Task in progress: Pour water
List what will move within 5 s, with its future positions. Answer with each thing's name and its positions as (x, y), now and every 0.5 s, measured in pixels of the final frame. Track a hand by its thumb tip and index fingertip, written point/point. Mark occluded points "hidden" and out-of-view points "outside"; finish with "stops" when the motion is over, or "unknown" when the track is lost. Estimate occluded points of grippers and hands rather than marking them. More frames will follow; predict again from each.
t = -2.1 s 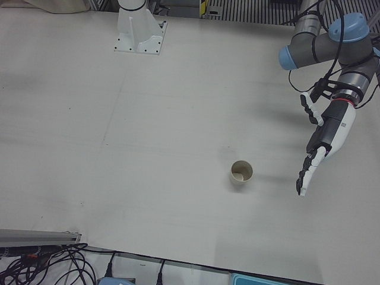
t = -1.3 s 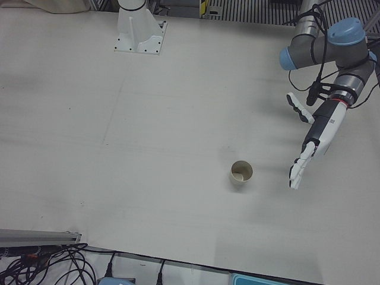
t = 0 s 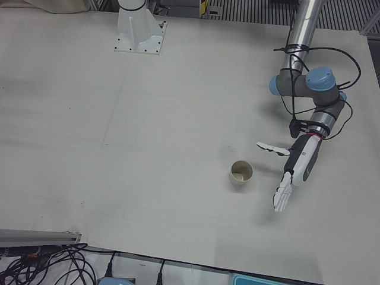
beige cup: (241, 173) (241, 173) (241, 173) (240, 172) (238, 172) (236, 171) (235, 169) (234, 167) (236, 167) (241, 169) (243, 169)
right five-fingered robot hand: (258, 144)/(275, 204) (250, 146)/(263, 203) (242, 148)/(251, 203) (236, 150)/(242, 204) (232, 151)/(237, 206) (227, 153)/(232, 208) (227, 151)/(229, 196) (226, 150)/(227, 184) (232, 152)/(227, 177) (244, 158)/(231, 178) (246, 157)/(233, 178)

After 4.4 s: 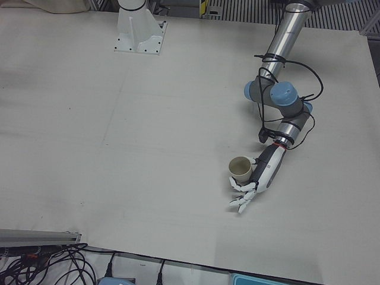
beige cup: (240, 169) (243, 169) (245, 169) (248, 169) (248, 169) (248, 169) (248, 169) (249, 169) (250, 168) (247, 168) (239, 167)
right five-fingered robot hand: (243, 158)/(231, 178) (245, 157)/(233, 178) (247, 156)/(234, 178) (249, 156)/(236, 178) (249, 156)/(236, 178) (249, 156)/(236, 178) (249, 155)/(236, 178) (250, 155)/(237, 177) (251, 155)/(238, 177) (248, 155)/(235, 177) (241, 154)/(227, 176)

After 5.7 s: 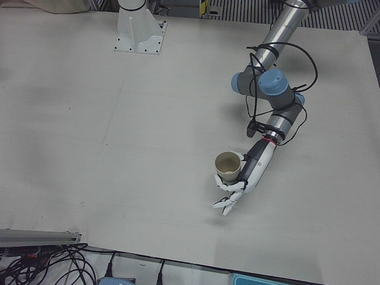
beige cup: (228, 166) (152, 139) (90, 114) (53, 93) (49, 101) (94, 119) (156, 140) (220, 149) (252, 155) (264, 161) (265, 163)
right five-fingered robot hand: (230, 153)/(216, 176) (158, 128)/(141, 148) (98, 106)/(79, 123) (62, 89)/(42, 104) (59, 96)/(38, 112) (103, 110)/(81, 129) (164, 126)/(142, 147) (226, 136)/(205, 157) (257, 144)/(238, 163) (269, 150)/(252, 168) (265, 150)/(253, 170)

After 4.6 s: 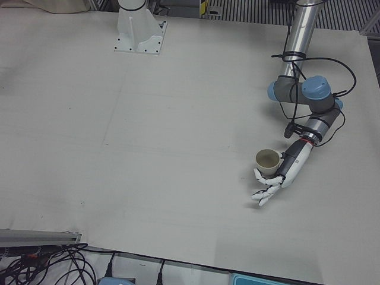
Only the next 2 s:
beige cup: (268, 162) (264, 163) (259, 164) (238, 173) (222, 180)
right five-fingered robot hand: (273, 151)/(255, 170) (262, 150)/(253, 170) (254, 149)/(251, 172) (260, 148)/(252, 186) (265, 147)/(252, 197)

